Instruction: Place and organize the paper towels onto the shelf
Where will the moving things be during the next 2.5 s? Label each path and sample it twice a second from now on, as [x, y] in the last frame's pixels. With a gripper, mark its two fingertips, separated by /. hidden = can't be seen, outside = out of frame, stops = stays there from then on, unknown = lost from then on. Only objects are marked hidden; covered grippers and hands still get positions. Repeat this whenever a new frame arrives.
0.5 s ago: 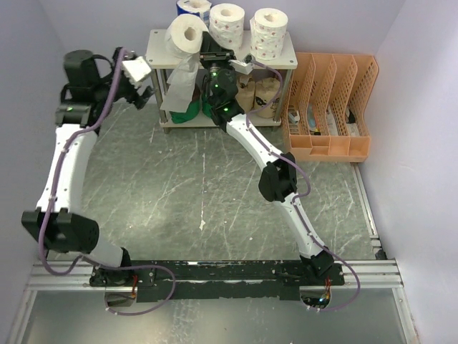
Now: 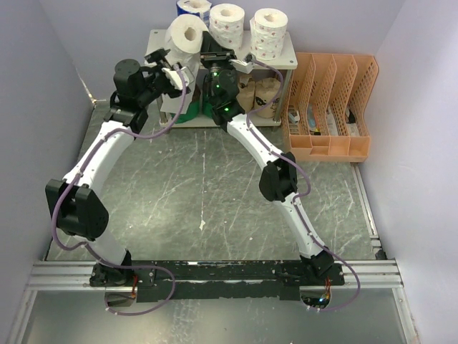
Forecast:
white paper towel roll with loose sheet: [184, 38] [186, 37] [182, 36] [169, 34] [163, 33] [163, 33]
robot's left gripper: [172, 50]/[188, 75] [181, 39]/[198, 62] [182, 26]/[200, 48] [172, 13]/[192, 36] outside/[169, 3] [101, 26]/[141, 61]
robot's right gripper: [208, 34]/[209, 35] [207, 34]/[207, 35] [208, 34]/[211, 39] [205, 33]/[216, 46] [210, 91]/[234, 96] [221, 137]/[248, 135]

